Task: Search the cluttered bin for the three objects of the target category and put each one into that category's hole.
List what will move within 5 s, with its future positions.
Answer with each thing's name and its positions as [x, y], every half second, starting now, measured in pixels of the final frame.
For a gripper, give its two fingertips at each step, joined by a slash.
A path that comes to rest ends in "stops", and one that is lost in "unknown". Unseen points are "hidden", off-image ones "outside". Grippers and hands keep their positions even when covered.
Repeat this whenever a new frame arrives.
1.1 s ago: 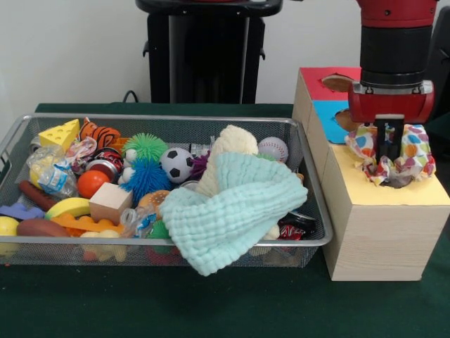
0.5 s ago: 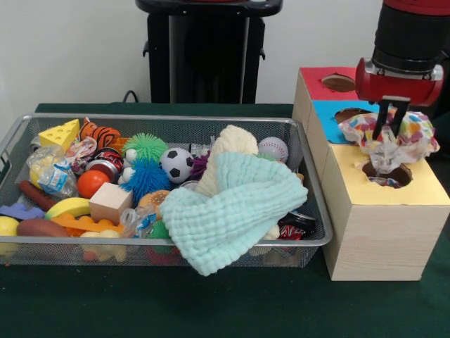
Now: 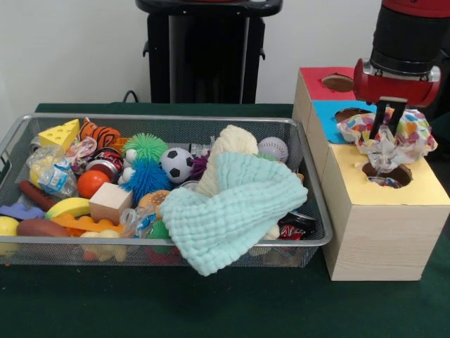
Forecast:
crumpled polka-dot paper: [387, 137] [386, 144] [387, 154] [390, 170] [390, 175] [390, 175] [390, 175] [390, 174] [390, 172] [391, 168] [391, 164]
gripper: [376, 143]/[376, 143] [371, 152]/[371, 152] [373, 168]/[373, 168] [376, 212]/[376, 212] [375, 218]/[375, 218] [374, 218]/[374, 218] [373, 218]/[373, 218] [373, 217]/[373, 217] [374, 213]/[374, 213] [377, 206]/[377, 206] [379, 197]/[379, 197]

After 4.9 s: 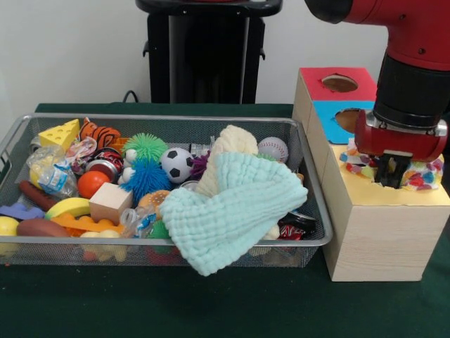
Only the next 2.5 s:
crumpled polka-dot paper: [391, 165] [391, 161] [392, 157] stops
gripper: [378, 200]/[378, 200] [381, 191]/[381, 191] [383, 179]/[383, 179] [374, 168]/[374, 168] [354, 148]/[354, 148] [366, 133]/[366, 133]

